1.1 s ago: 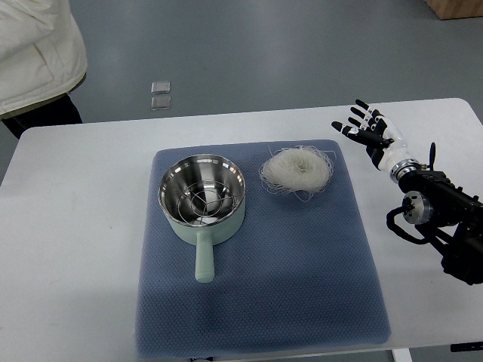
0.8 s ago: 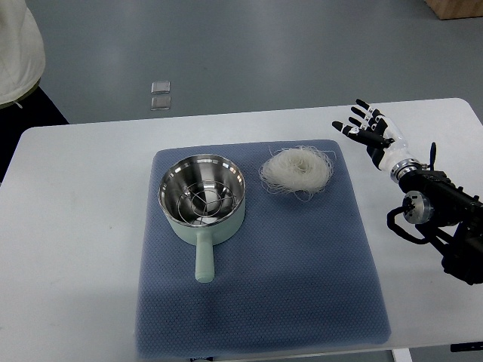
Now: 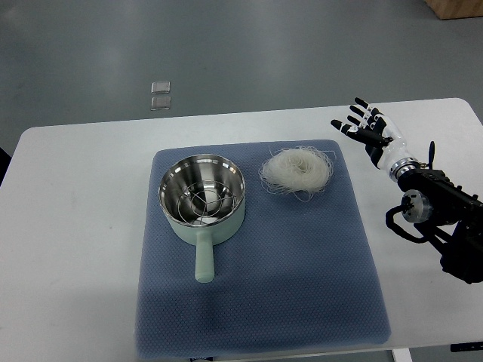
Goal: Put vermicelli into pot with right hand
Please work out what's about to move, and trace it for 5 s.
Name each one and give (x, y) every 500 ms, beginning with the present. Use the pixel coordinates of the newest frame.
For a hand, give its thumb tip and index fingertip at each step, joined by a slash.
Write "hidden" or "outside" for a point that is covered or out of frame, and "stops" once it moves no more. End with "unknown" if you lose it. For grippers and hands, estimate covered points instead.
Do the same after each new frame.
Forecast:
white vermicelli bundle: (297, 170) (297, 170) (297, 170) (297, 170) (296, 170) (293, 171) (287, 161) (267, 116) (231, 147) (198, 177) (203, 188)
right robot hand: (332, 123)/(356, 99) (317, 130)/(331, 95) (301, 137)/(306, 92) (291, 167)/(272, 118) (305, 187)/(274, 145) (311, 189)/(283, 151) (304, 176)/(283, 140) (280, 129)/(266, 90) (248, 156)/(220, 121) (222, 177)/(181, 142) (237, 140)/(210, 78)

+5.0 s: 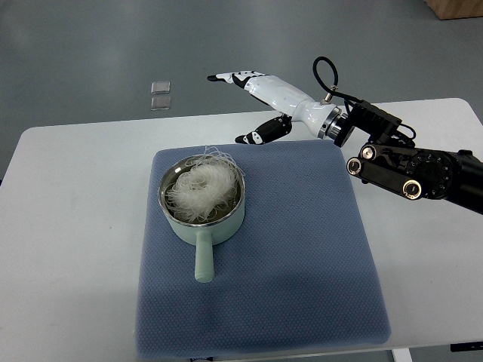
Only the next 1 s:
right robot hand: (236, 140)/(208, 78) (305, 113)/(331, 70) (315, 115)/(341, 87)

